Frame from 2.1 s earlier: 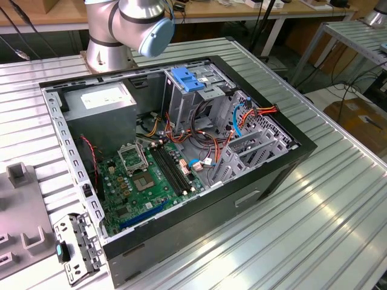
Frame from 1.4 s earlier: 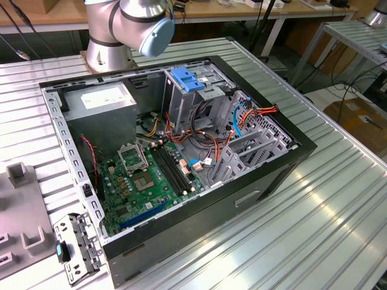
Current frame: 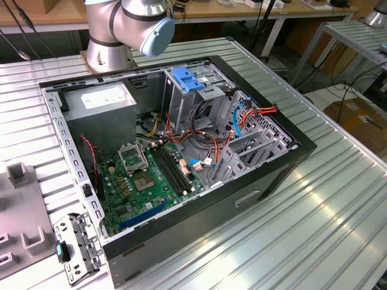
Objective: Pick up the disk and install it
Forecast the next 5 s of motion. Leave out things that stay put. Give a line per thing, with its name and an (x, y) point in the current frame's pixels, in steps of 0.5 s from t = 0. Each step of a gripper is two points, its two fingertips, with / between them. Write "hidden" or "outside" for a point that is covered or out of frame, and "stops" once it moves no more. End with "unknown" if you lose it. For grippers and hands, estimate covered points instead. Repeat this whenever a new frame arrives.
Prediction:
hard disk in blue caddy: hidden hidden hidden hidden hidden hidden hidden hidden (5, 69) (11, 65) (18, 59)

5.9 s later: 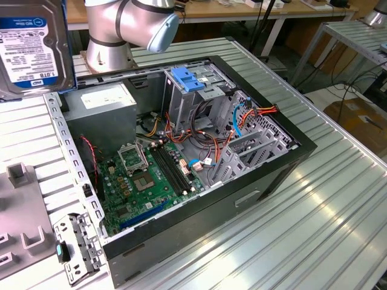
hard disk in blue caddy: (31, 48) (43, 46) (54, 46) (62, 48) (71, 49) (81, 49) (91, 48) (102, 47) (116, 46) (128, 45) (131, 45)
gripper: outside (7, 17)/(10, 28) (23, 16)/(27, 27) (30, 19)/(35, 30) (41, 22)/(46, 33) (52, 22)/(58, 33) (65, 22)/(71, 33) (79, 22)/(85, 32) (97, 21)/(104, 31) (111, 21)/(118, 30) (113, 21)/(120, 30)

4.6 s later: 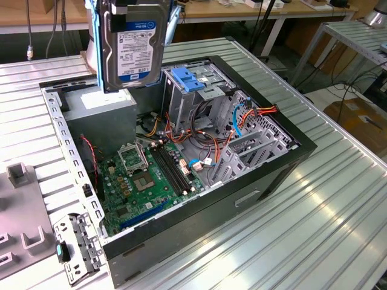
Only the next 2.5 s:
hard disk in blue caddy: (130, 45) (132, 45) (133, 45) (133, 45) (136, 48) (137, 50)
gripper: (112, 21)/(120, 30) (113, 21)/(120, 30) (113, 21)/(120, 30) (114, 21)/(121, 31) (116, 24)/(123, 34) (118, 27)/(126, 37)

